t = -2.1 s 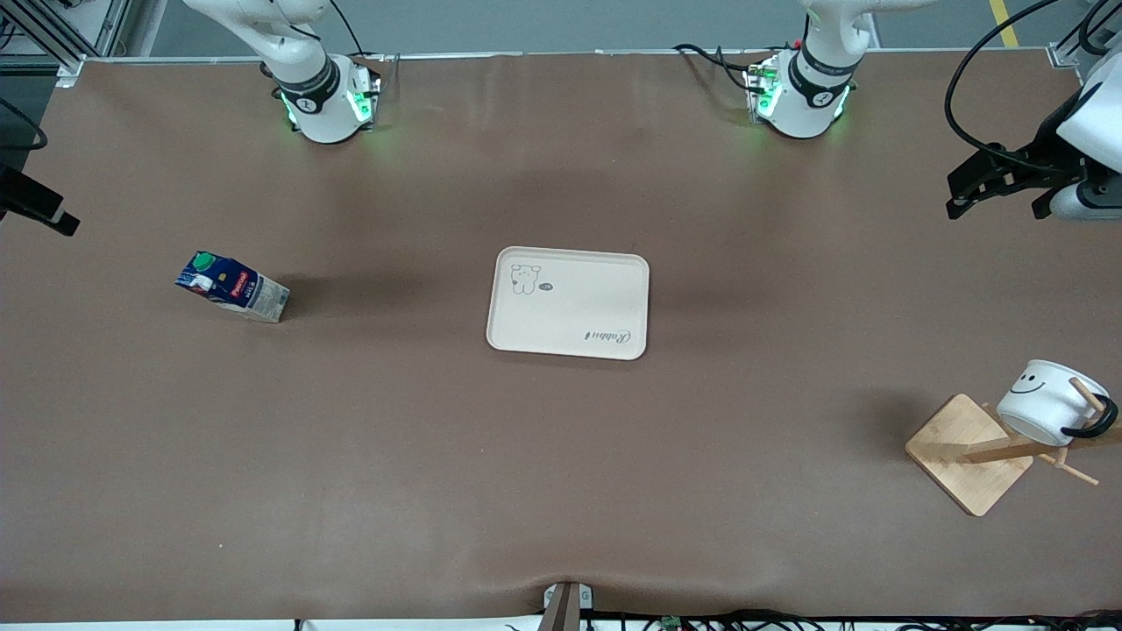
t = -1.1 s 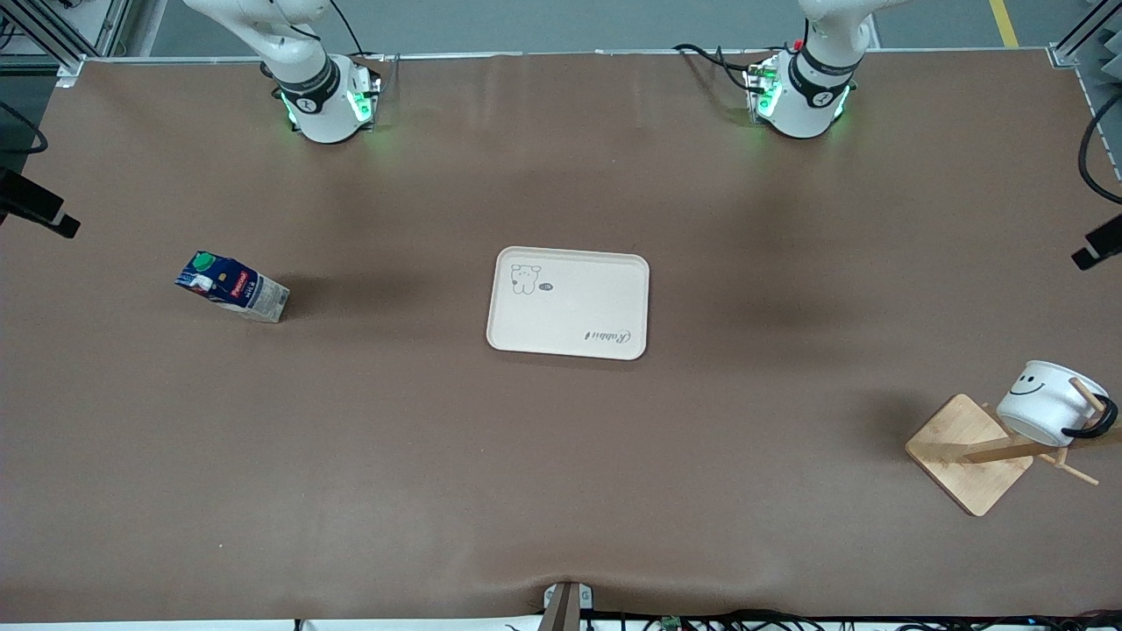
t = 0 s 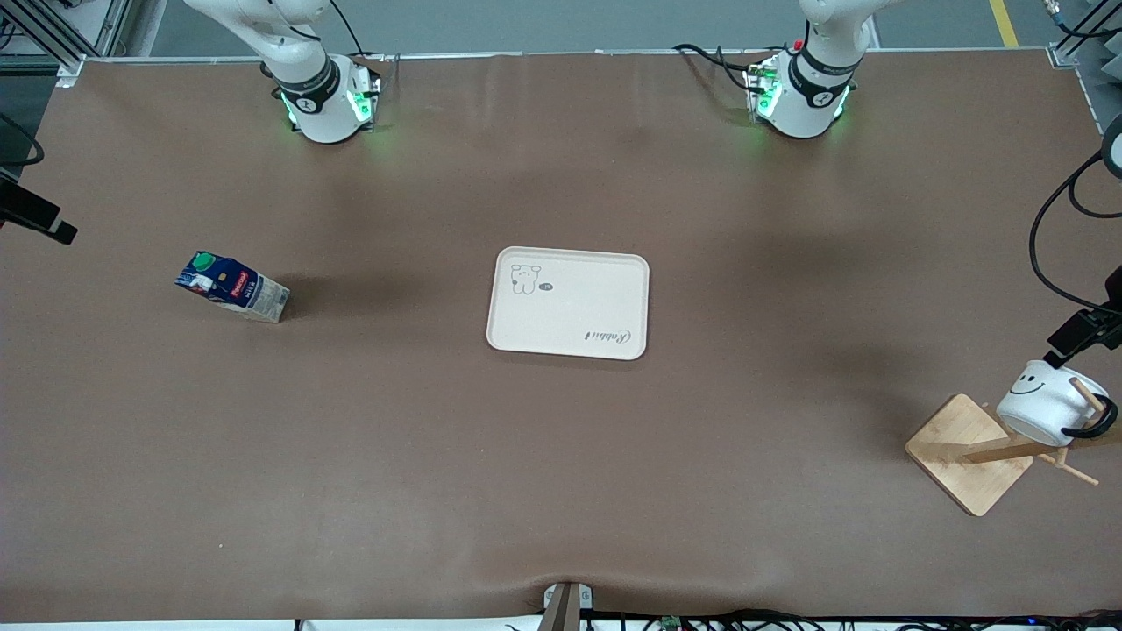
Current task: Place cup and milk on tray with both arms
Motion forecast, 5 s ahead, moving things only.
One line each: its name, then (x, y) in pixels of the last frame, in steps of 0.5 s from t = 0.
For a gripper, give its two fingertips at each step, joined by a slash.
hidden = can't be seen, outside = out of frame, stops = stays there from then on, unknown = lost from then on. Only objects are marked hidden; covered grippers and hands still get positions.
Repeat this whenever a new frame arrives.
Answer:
white smiley mug: (1054, 403) (1054, 403) (1055, 408) (1057, 391) (1051, 390) (1045, 358) (980, 344) (849, 326) (706, 308) (660, 296) (630, 285)
robot's left gripper: (1056, 362)/(1107, 344) (1032, 384)/(1074, 367) (1022, 388)/(1039, 381) (1023, 389)/(1026, 388) (1016, 386)/(1020, 385) (1009, 348)/(1013, 347) (949, 328)/(953, 327) (823, 310)/(828, 310) (672, 289)/(676, 288) (621, 276)/(625, 276) (604, 273)/(607, 272)
robot's right gripper: (6, 226)/(73, 238) (6, 227)/(72, 238) (8, 228)/(74, 239) (9, 229)/(74, 241) (4, 230)/(69, 243) (5, 231)/(69, 244) (4, 231)/(69, 244) (5, 233)/(70, 246) (4, 233)/(68, 246) (6, 235)/(69, 248) (28, 244)/(89, 257)

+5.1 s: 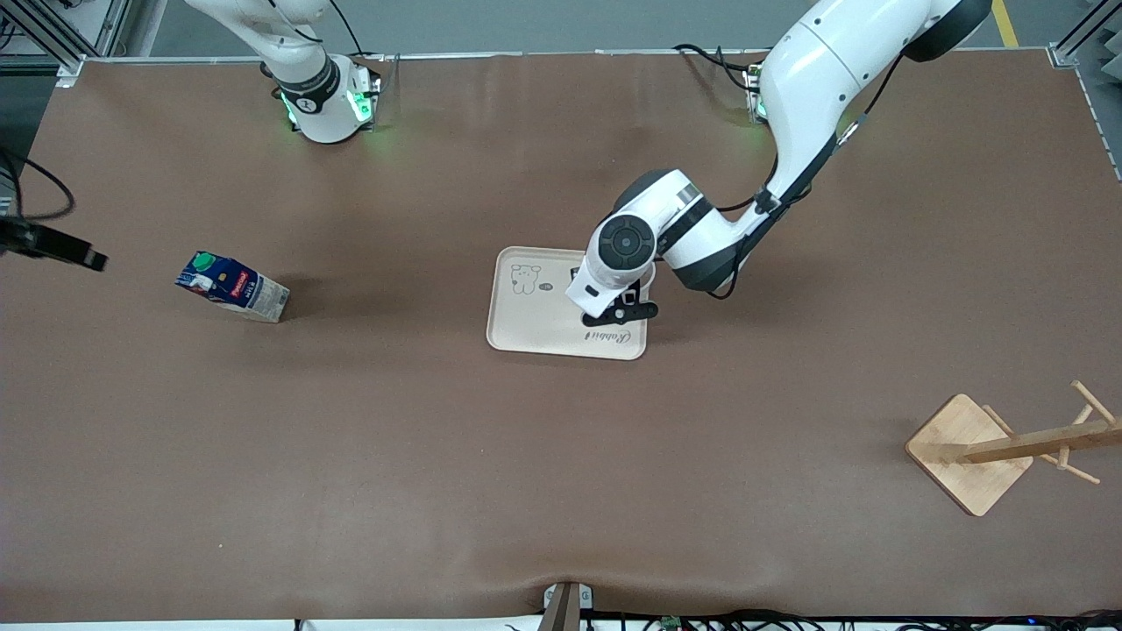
blue milk carton: (233, 287) (233, 287) (233, 287) (233, 287) (233, 287) (233, 287) (233, 287) (233, 287) (233, 287) (248, 314) (316, 336)
robot's left gripper: (603, 275)/(607, 275) (595, 276)/(599, 275) (579, 287)/(608, 281) (605, 307)/(655, 294) (751, 351)/(803, 325) (852, 330)/(912, 302) (911, 307)/(982, 286) (950, 266)/(1027, 252) (962, 235)/(1038, 230) (959, 216)/(1036, 212) (965, 215)/(1042, 210)
robot's right gripper: (43, 253)/(103, 265) (77, 295)/(138, 304) (108, 298)/(164, 308) (115, 286)/(170, 297) (123, 286)/(174, 302) (144, 291)/(192, 307) (162, 277)/(210, 291) (172, 271)/(219, 281) (193, 268)/(224, 275) (162, 290)/(194, 295) (261, 328)/(285, 333)

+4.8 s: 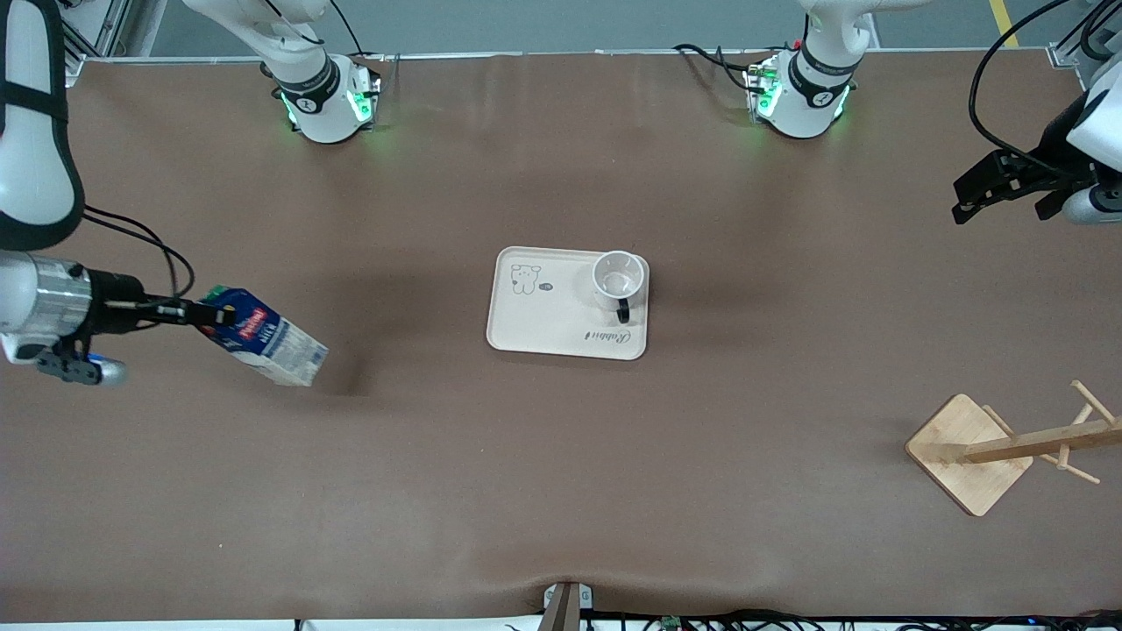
blue milk carton: (265, 337) (386, 335) (472, 301) (483, 297) (494, 293) (500, 290) (507, 288) stops
robot's left gripper: (960, 217)/(1036, 213) (965, 210)/(1042, 205) (966, 202)/(1044, 198) (964, 199)/(1041, 195) stops
robot's right gripper: (212, 315)/(236, 319) (336, 317)/(363, 323) (437, 284)/(466, 288) (457, 288)/(486, 290) (468, 279)/(497, 283) (485, 269)/(514, 273) (478, 273)/(525, 280) (468, 274)/(520, 281) (412, 292)/(468, 297) (293, 336)/(349, 342) (132, 318)/(198, 319)

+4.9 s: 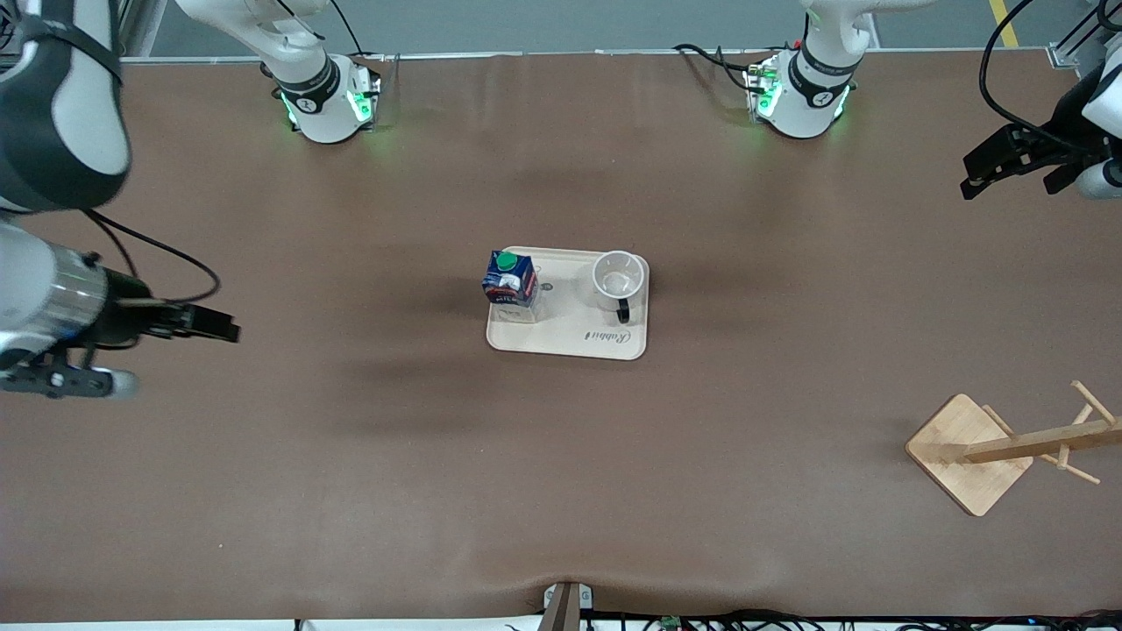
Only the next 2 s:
robot's right gripper: (174, 331)/(235, 335) (96, 264)/(167, 262) (78, 248)/(149, 247) (46, 246)/(120, 246) (33, 223)/(107, 225)

